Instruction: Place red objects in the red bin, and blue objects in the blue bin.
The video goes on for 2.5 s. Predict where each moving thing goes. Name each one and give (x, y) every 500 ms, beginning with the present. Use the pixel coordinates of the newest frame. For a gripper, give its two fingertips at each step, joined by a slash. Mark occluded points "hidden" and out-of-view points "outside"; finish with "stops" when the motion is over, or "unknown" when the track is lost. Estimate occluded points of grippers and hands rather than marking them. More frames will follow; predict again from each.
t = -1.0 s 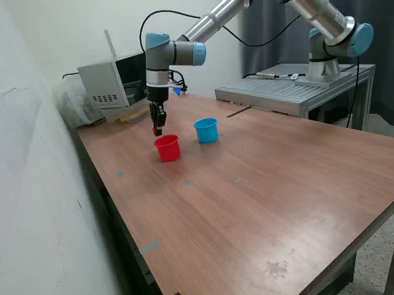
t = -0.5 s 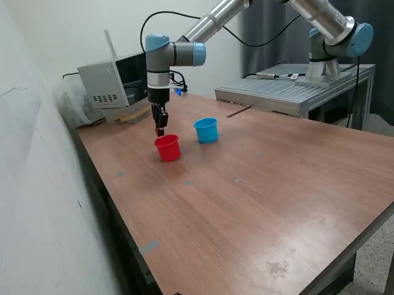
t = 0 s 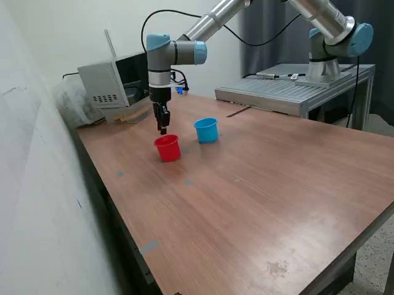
gripper: (162, 133)/(162, 133) (161, 120)/(168, 128) (204, 74)/(219, 78) (261, 26)/(281, 25) (290, 16)/(312, 15) (295, 15)/(317, 14)

